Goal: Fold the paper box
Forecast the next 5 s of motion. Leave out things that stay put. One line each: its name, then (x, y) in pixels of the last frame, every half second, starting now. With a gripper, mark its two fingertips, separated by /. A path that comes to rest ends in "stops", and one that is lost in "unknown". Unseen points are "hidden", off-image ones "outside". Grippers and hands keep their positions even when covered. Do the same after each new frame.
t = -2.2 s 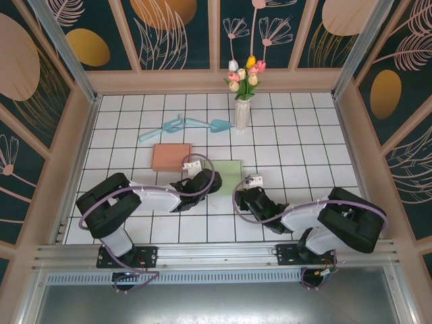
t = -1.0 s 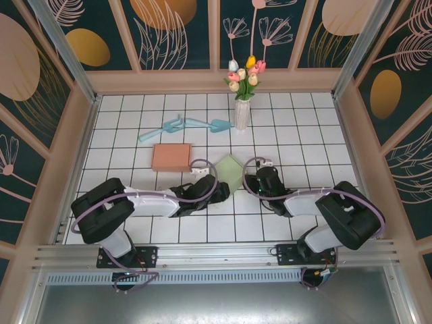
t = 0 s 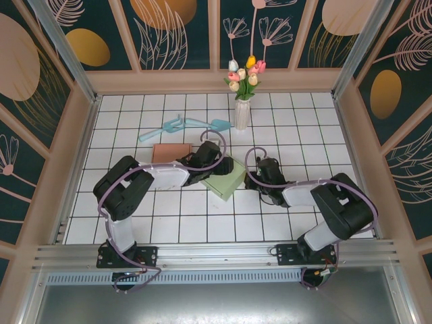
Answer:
light green paper box: (225, 178) (228, 178) (228, 178) (231, 178) (227, 177) (226, 176) (227, 174) (228, 164) (230, 156) stops
robot's left gripper: (215, 163)/(230, 163) (219, 166)/(234, 165) (204, 173)/(220, 171) (211, 183)/(227, 182) (206, 178)/(222, 174) (193, 185)/(209, 181) (206, 187)/(220, 183) (210, 167)/(226, 163) (214, 145)/(230, 141) (205, 147)/(222, 143) (155, 141)/(180, 134)
robot's right gripper: (247, 177)/(248, 177) (247, 173)/(247, 173) (259, 185)/(259, 186) (241, 198)/(242, 198) (230, 194)/(232, 194) (238, 166)/(254, 166) (237, 166)/(250, 163) (239, 162)/(249, 160) (241, 159)/(251, 158) (245, 156)/(258, 155) (285, 143)/(307, 150)

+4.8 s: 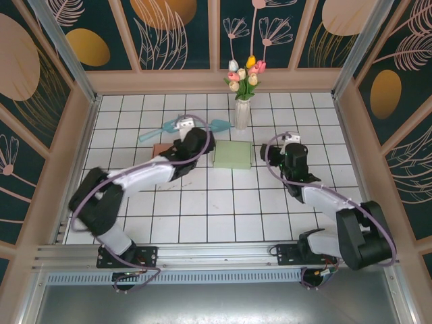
robot's left gripper: (186, 140)/(206, 135) (122, 156)/(148, 148) (98, 171)/(122, 158) (109, 156)/(133, 148) (109, 153)/(133, 146) (110, 152)/(134, 146) (110, 152)/(134, 146) (111, 152)/(135, 146) stops
robot's right gripper: (266, 145)/(283, 147) (292, 142)/(316, 150) (291, 150)/(314, 154) (289, 152)/(312, 155) (292, 144)/(315, 148) stops

